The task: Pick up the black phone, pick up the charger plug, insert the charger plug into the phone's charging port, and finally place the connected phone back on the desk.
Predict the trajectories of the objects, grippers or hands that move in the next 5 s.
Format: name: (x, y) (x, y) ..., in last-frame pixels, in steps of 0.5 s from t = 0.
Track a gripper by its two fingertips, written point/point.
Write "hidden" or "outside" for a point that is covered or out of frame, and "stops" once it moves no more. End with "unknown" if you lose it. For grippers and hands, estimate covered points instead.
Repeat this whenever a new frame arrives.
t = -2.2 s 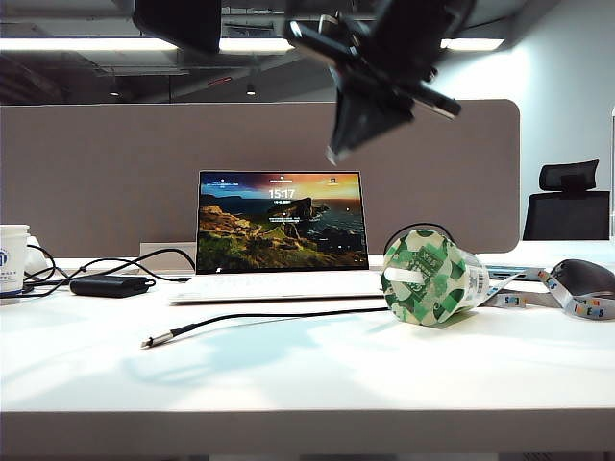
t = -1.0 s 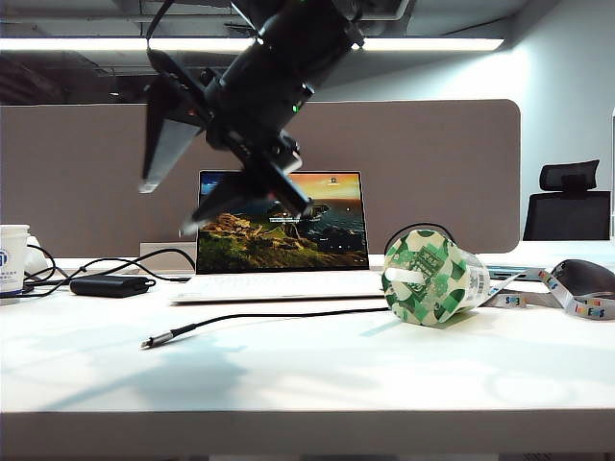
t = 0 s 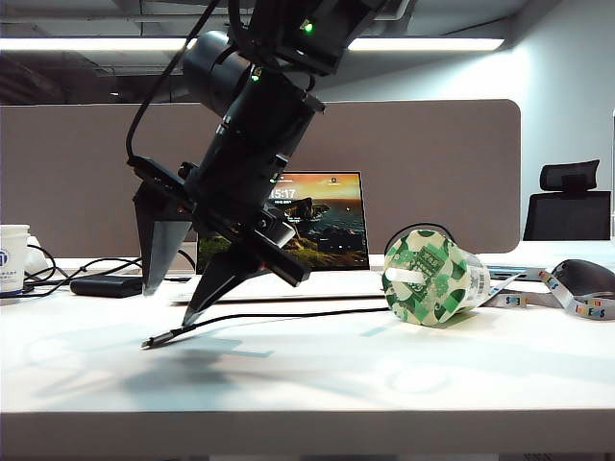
black charging cable with silver plug: (294, 314) (294, 314) (294, 314) (296, 313) (302, 284) (309, 203) (386, 158) (419, 124) (426, 101) stops
robot's right gripper: (139, 296)/(177, 327) (136, 302)/(173, 329) (143, 320)/(176, 345) (152, 343)/(156, 346) (177, 318)/(182, 321) (222, 116)/(227, 120) outside outside outside outside outside

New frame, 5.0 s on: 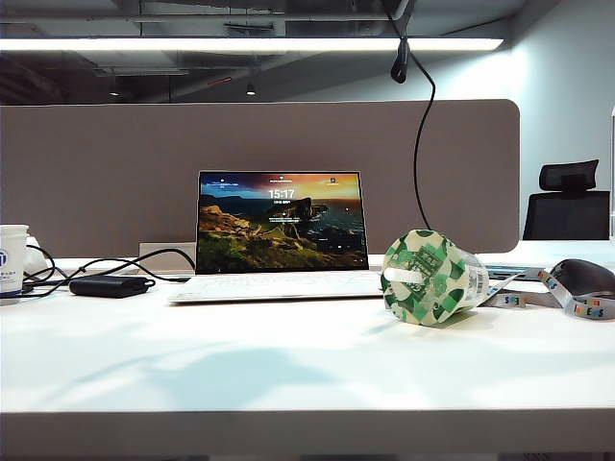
black charging cable with silver plug: (424, 99) (418, 101) (417, 103) (415, 106) (415, 104) (415, 105) (414, 109) (415, 109) (415, 110) (390, 144) (357, 187)

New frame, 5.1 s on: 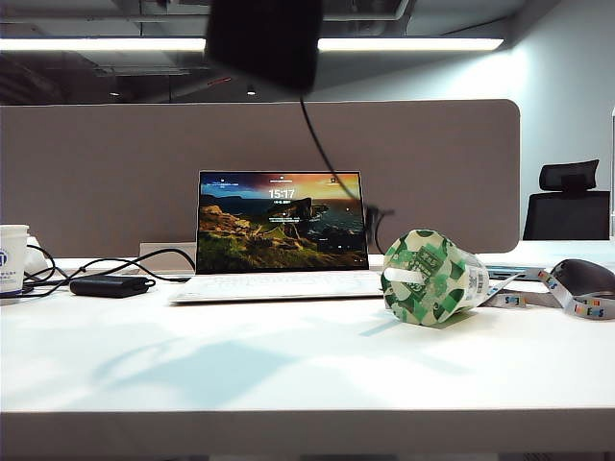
black phone: (265, 27) (289, 149) (305, 259) (289, 284) (270, 325) stops
black charging cable with silver plug: (352, 194) (361, 256) (390, 273) (416, 265) (461, 235) stops
robot's left gripper: outside (318, 128)/(322, 123) (331, 230)/(336, 226) (310, 260)/(318, 256) (262, 288)/(319, 270) (225, 66)/(228, 65) (131, 19)/(135, 17) (66, 74)/(70, 73) outside outside outside
robot's right gripper: outside outside outside outside outside outside outside (546, 78)/(549, 78) stops

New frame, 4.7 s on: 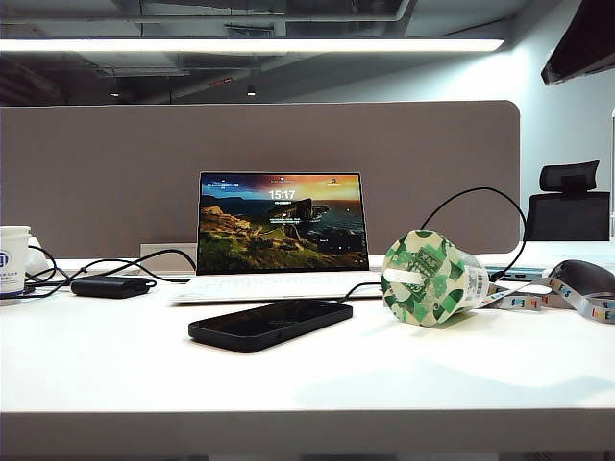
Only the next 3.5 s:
robot's right gripper: (546, 76)/(549, 76) (546, 75)/(549, 76) (546, 75)/(549, 75) (546, 75)/(549, 75) (607, 71)/(611, 71) outside outside outside

